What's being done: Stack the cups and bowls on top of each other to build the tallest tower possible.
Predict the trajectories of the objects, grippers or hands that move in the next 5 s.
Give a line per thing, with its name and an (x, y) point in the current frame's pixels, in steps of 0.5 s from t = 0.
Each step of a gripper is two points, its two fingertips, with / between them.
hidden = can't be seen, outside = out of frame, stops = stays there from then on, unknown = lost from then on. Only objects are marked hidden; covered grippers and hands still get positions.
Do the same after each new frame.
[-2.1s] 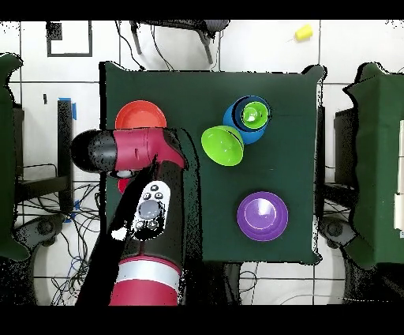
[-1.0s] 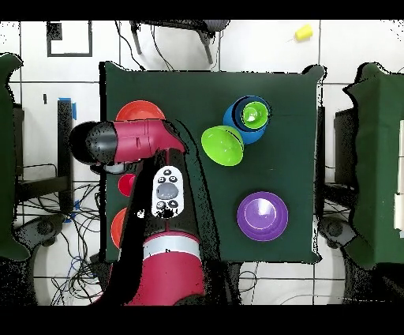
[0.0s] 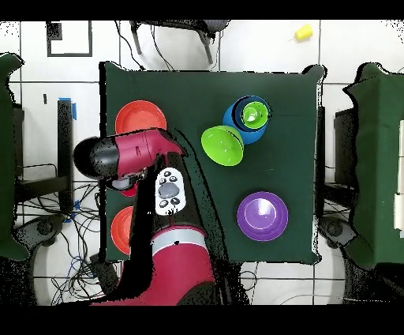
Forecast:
small red cup: (130, 185) (130, 185) (130, 185) (130, 185) (130, 185) (130, 185) (130, 185) (130, 185) (131, 188) (131, 183) (136, 175)
gripper: (133, 177)/(146, 176) (143, 178)/(156, 177) (141, 174)/(153, 172) (135, 172)/(147, 170) (136, 179)/(147, 177) (136, 183)/(148, 181) (136, 184)/(147, 182) (135, 186)/(147, 184) (140, 187)/(142, 187) (141, 184)/(141, 184) (145, 177)/(145, 177)

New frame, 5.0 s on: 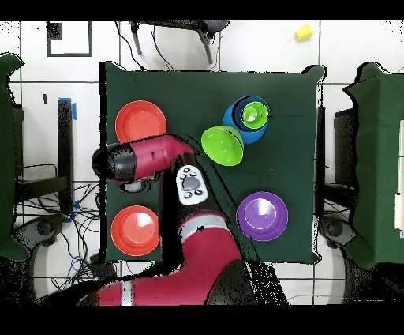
small red cup: (136, 175) (156, 159) (194, 140) (243, 131) (270, 131) (268, 129) (262, 116) (262, 106) (264, 107) (266, 110) (261, 111)
gripper: (145, 177)/(145, 177) (168, 160)/(168, 160) (215, 137)/(215, 137) (264, 122)/(264, 122) (289, 132)/(289, 132) (280, 130)/(280, 130) (273, 112)/(273, 112) (274, 103)/(274, 103) (277, 104)/(277, 104) (276, 107)/(276, 107) (272, 109)/(272, 109)

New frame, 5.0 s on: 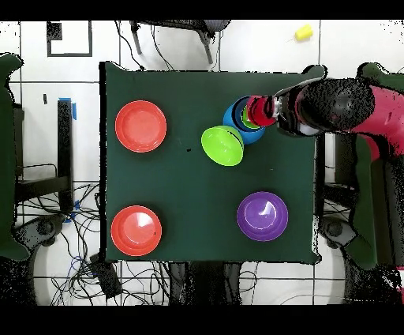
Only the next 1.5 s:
small red cup: (261, 111) (258, 114) (257, 118) (255, 123)
gripper: (273, 108)/(273, 108) (269, 110)/(269, 110) (267, 113)/(267, 113) (266, 122)/(266, 122)

